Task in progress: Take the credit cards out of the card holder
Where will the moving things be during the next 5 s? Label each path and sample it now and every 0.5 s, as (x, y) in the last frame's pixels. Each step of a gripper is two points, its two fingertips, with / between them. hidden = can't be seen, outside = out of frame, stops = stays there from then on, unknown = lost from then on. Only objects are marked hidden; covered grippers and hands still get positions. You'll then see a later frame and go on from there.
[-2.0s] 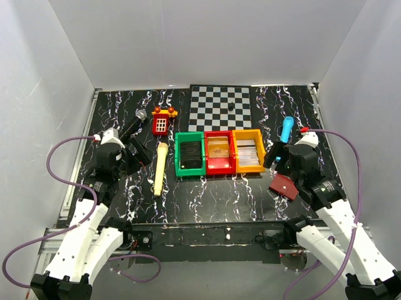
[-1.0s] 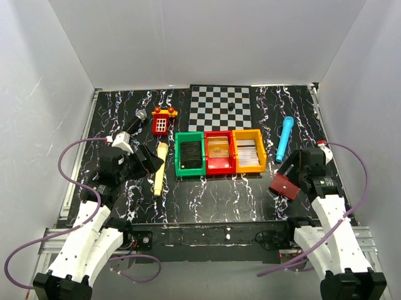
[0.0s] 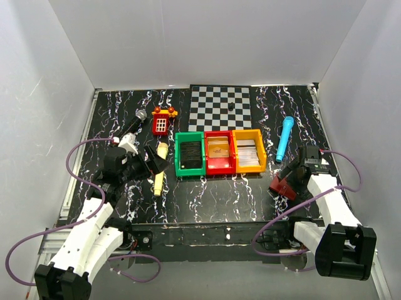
red leather card holder: (284, 187) (282, 186) (279, 187) (268, 191) (255, 198) (249, 201) (249, 201) (249, 201) (243, 199) (236, 198) (234, 198)
robot's left gripper: (154, 169)/(169, 163) (156, 169)/(172, 164) (157, 169)/(172, 164) (158, 169)/(173, 164) (158, 170)/(174, 166) (158, 170)/(174, 166) (156, 170)/(172, 166) (157, 171)/(174, 166) (157, 171)/(174, 167) (178, 177)/(193, 179) (205, 180)/(218, 185)
robot's right gripper: (282, 180)/(297, 194) (281, 182)/(292, 192) (276, 184)/(283, 190) (259, 189)/(267, 194) (246, 198)/(256, 202) (236, 194)/(254, 197) (253, 182)/(270, 189) (245, 194)/(261, 199) (232, 198)/(248, 198) (231, 188)/(248, 187) (242, 201)/(257, 206)

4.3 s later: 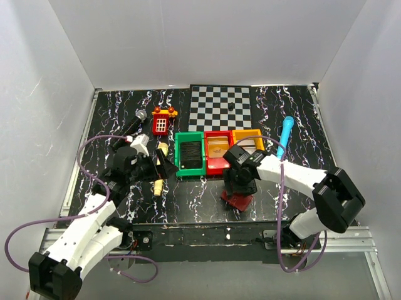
red leather card holder: (237, 198) (235, 198) (233, 198) (231, 198) (224, 197) (218, 195) (214, 194) stops
robot's left gripper: (162, 171)/(178, 169) (196, 178)/(210, 183) (202, 181)/(216, 186) (194, 183)/(209, 188) (186, 186)/(201, 190) (171, 187)/(188, 186) (169, 189)/(187, 189) (181, 190)/(198, 192) (191, 187)/(208, 189) (200, 188)/(213, 190) (201, 198)/(208, 200)
robot's right gripper: (228, 197)/(244, 195) (238, 195)/(254, 198) (239, 198)/(252, 203) (241, 200)/(244, 201) (235, 193)/(235, 193) (223, 187)/(223, 187) (219, 184)/(226, 177) (231, 201)/(240, 200) (224, 195)/(234, 199) (224, 193)/(232, 196) (219, 192)/(226, 193)

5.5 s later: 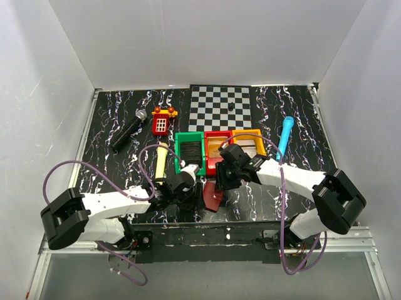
red leather card holder: (213, 196) (212, 197) (210, 197) (208, 198) (207, 199) (208, 198) (208, 198) (210, 197) (216, 193) (214, 191) (207, 190)
robot's left gripper: (197, 204)/(205, 206) (197, 200)/(207, 202) (200, 205)/(202, 205) (193, 204)/(205, 207) (195, 201)/(200, 203) (197, 203)/(200, 203) (197, 203)/(200, 203) (191, 204)/(200, 204) (186, 189)/(201, 191) (196, 182)/(202, 191) (199, 184)/(199, 194)
robot's right gripper: (216, 189)/(223, 188) (221, 196)/(230, 196) (216, 197)/(224, 197) (215, 194)/(224, 194) (214, 200)/(222, 201) (212, 201)/(221, 202) (212, 204)/(217, 204) (215, 203)/(215, 203) (224, 201)/(224, 201) (218, 193)/(218, 193) (215, 196)/(215, 196)

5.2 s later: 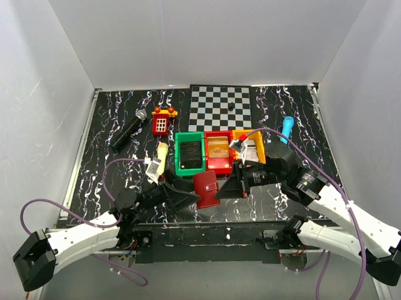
red leather card holder: (206, 189) (205, 192) (202, 193) (201, 186) (200, 179) (199, 173) (198, 173) (197, 173) (196, 172) hidden hidden
robot's left gripper: (200, 185)/(200, 196) (201, 186)/(199, 194) (199, 187)/(196, 195) (201, 189)/(201, 190) (200, 163)/(201, 163) (196, 167)/(198, 166) stops
robot's right gripper: (215, 196)/(215, 196) (215, 199)/(215, 199) (215, 199)/(215, 199) (215, 200)/(216, 199) (223, 181)/(235, 172) (215, 166)/(233, 157) (206, 168)/(221, 160) (202, 171)/(215, 164) (202, 171)/(212, 165) (204, 170)/(209, 167) (205, 170)/(206, 170)

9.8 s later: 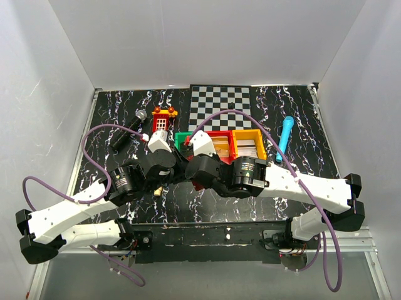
red leather card holder: (197, 173) (197, 173) (196, 174) (190, 179) (193, 181) (197, 183) (201, 187) (205, 186) (206, 190) stops
robot's left gripper: (194, 167)/(195, 166) (194, 167)/(195, 166) (191, 169)/(193, 168) (191, 173)/(193, 172) (192, 175)/(193, 176) (197, 177)/(198, 178) (203, 183)/(204, 184) (209, 182)/(209, 183) (207, 186)/(207, 188) stops
robot's right gripper: (205, 170)/(205, 170) (206, 170)/(206, 170) (210, 169)/(211, 169) (212, 172)/(223, 165) (204, 180)/(207, 178) (225, 173)/(229, 171) (224, 176)/(235, 167) (218, 185)/(227, 177) (220, 186)/(228, 178) (221, 190)/(226, 180) (220, 194)/(223, 184)

